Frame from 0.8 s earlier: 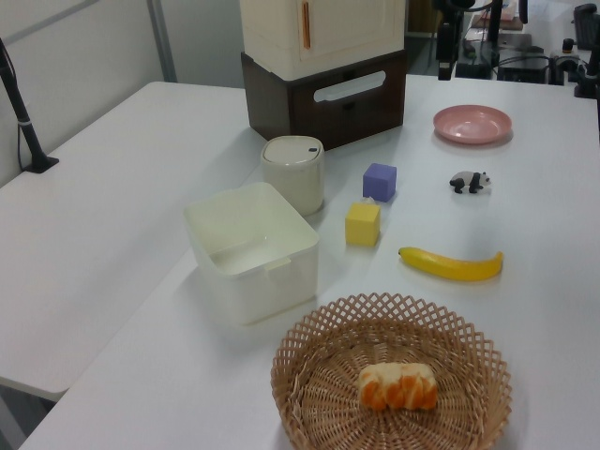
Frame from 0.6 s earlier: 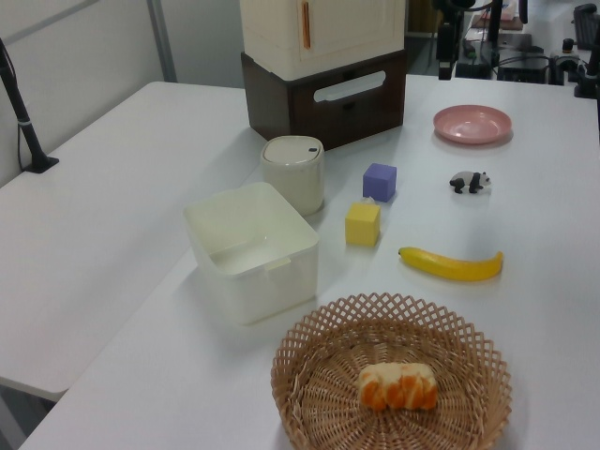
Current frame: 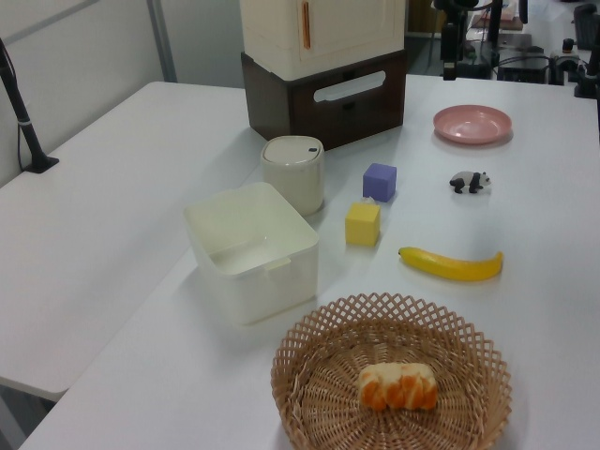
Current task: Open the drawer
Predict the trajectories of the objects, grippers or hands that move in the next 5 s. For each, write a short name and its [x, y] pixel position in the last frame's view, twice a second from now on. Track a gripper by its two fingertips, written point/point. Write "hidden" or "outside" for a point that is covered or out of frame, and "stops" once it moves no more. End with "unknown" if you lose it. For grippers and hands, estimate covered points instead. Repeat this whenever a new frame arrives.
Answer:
gripper: [457, 60]/[450, 79] [457, 60]/[450, 79] [456, 61]/[449, 79] [456, 61]/[449, 79] [456, 59]/[449, 77] [449, 58]/[439, 75] [415, 71]/[403, 89] [394, 77]/[393, 98] [379, 72]/[392, 97] [360, 76]/[376, 105] [350, 85]/[365, 111]

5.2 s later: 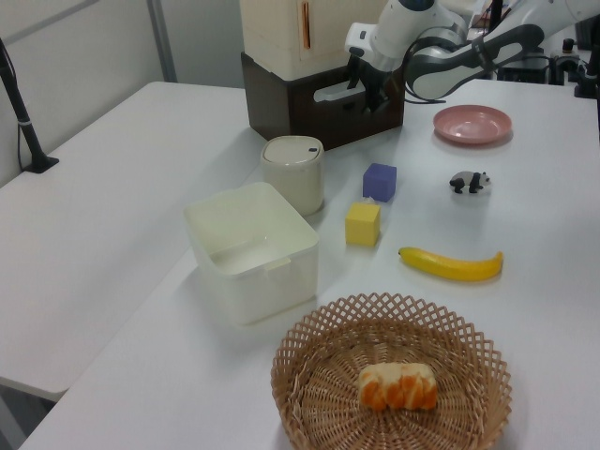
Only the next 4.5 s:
dark brown drawer with white handle: [348, 90] [350, 91] [350, 91] [354, 94] [359, 97] stops
gripper: [351, 88]/[364, 110] [354, 91]/[357, 96] [354, 91]/[357, 96] [359, 94]/[361, 99] [370, 103]/[373, 108] [375, 108]/[378, 113] [369, 95]/[379, 120] [382, 94]/[390, 123] [409, 88]/[403, 111] [446, 86]/[437, 105]

